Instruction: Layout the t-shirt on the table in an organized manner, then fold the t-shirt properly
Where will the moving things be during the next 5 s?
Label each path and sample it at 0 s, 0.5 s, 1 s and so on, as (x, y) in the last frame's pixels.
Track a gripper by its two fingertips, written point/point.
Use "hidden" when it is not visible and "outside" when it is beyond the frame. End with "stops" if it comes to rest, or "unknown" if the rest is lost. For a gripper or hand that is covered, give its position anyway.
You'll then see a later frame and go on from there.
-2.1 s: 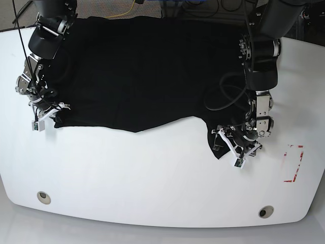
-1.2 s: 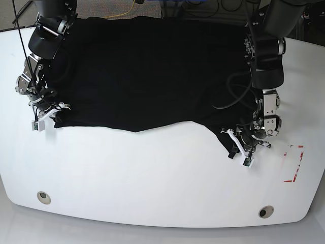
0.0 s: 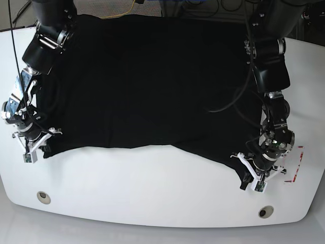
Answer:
black t-shirt: (154, 85) (149, 98) (154, 94) (156, 92) (158, 84) (159, 77) (160, 75) stops
robot's left gripper: (248, 184)/(247, 183) (251, 196)/(250, 196) (258, 190)/(257, 190) (262, 185)/(262, 185) (262, 157)/(262, 157) (260, 139)/(260, 139) (263, 130)/(263, 130) (266, 131)/(265, 131) stops
robot's right gripper: (48, 149)/(47, 149) (44, 167)/(43, 167) (55, 140)/(54, 140) (56, 132)/(55, 132) (56, 118)/(55, 118) (62, 101)/(61, 102) (66, 98)/(60, 99) (71, 117)/(48, 122) (79, 134)/(59, 133) (83, 127)/(66, 122) (85, 123)/(70, 118)

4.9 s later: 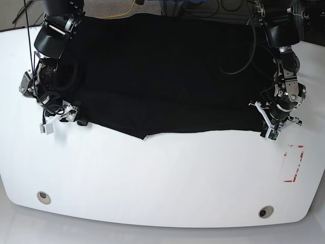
robot's right gripper: (85, 123)/(69, 119) (90, 121)/(74, 117) (102, 120)/(86, 118) (96, 117)/(92, 116) (93, 118)/(88, 118) (95, 122)/(84, 122) (94, 127)/(83, 126) (91, 127)/(80, 125) (80, 128)/(67, 125) (83, 118)/(70, 116) (88, 118)/(75, 115)

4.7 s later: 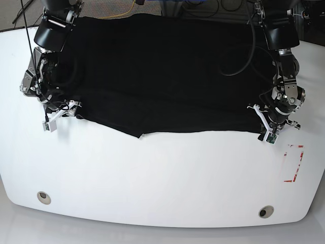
robot's right gripper: (84, 117)/(71, 115) (86, 117)/(77, 116) (83, 116)/(80, 116) (81, 123)/(79, 123) (75, 134)/(74, 134) (78, 133)/(67, 131) (77, 122)/(66, 117) (82, 122)/(71, 118) (89, 121)/(78, 117) (87, 119)/(79, 116) (85, 117)/(81, 116)

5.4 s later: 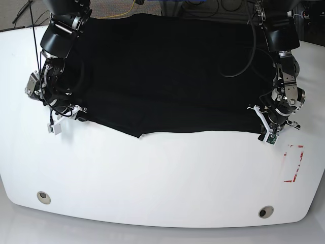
black t-shirt: (160, 74) (160, 74) (160, 74) (160, 74) (159, 75) (159, 78) (160, 86) (160, 97) (163, 99) (166, 98) (174, 97)
robot's left gripper: (264, 135)/(264, 135) (264, 135)/(264, 135) (264, 135)/(264, 135) (264, 135)/(264, 135) (264, 136)/(263, 135) (265, 142)/(264, 142) (270, 163)/(269, 163) (274, 181)/(273, 181) (274, 184)/(274, 184) (274, 176)/(273, 175) (283, 180)/(282, 179)
robot's right gripper: (86, 119)/(80, 117) (85, 119)/(81, 117) (83, 118)/(83, 117) (78, 125)/(78, 124) (74, 128)/(73, 128) (63, 138)/(63, 138) (58, 155)/(57, 155) (55, 172)/(55, 172) (68, 183)/(68, 183) (93, 198)/(93, 198) (105, 207)/(84, 208)

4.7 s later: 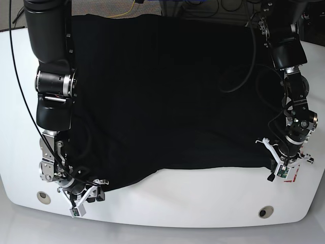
black t-shirt: (169, 97) (178, 97) (179, 96) (180, 96) (180, 96) (180, 96) (180, 96) (180, 96) (179, 98) (170, 104) (162, 109)
robot's left gripper: (275, 175)/(274, 174) (289, 183)/(289, 183) (292, 179)/(290, 178) (308, 181)/(291, 178) (309, 180)/(291, 176) (295, 158)/(280, 152) (292, 140)/(291, 140) (283, 117)/(283, 117) (270, 114)/(270, 114) (261, 130)/(261, 130) (256, 137)/(256, 137)
robot's right gripper: (101, 200)/(95, 201) (102, 210)/(77, 213) (103, 186)/(79, 195) (106, 178)/(80, 188) (99, 165)/(73, 174) (108, 137)/(97, 141) (112, 127)/(112, 127) (115, 108)/(115, 108) (107, 107)/(107, 107) (92, 120)/(92, 120) (83, 130)/(83, 130)

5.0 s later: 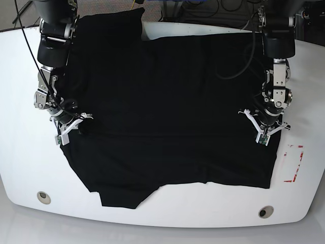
black t-shirt: (162, 109) (157, 109) (153, 109) stops
robot's left gripper: (256, 137)/(256, 137) (257, 148)/(257, 148) (256, 150)/(256, 150) (249, 134)/(249, 134) (264, 132)/(263, 132) (277, 132)/(277, 132) (276, 131)/(276, 131) (275, 124)/(275, 124) (274, 128)/(266, 127) (286, 117)/(276, 115) (292, 105)/(281, 103)
robot's right gripper: (83, 130)/(83, 130) (76, 130)/(76, 130) (81, 130)/(77, 131) (81, 109)/(70, 110) (71, 93)/(59, 92) (60, 76)/(44, 69) (49, 65)/(35, 57) (50, 55)/(36, 48) (49, 57)/(35, 52) (50, 51)/(37, 46) (50, 48)/(39, 43)

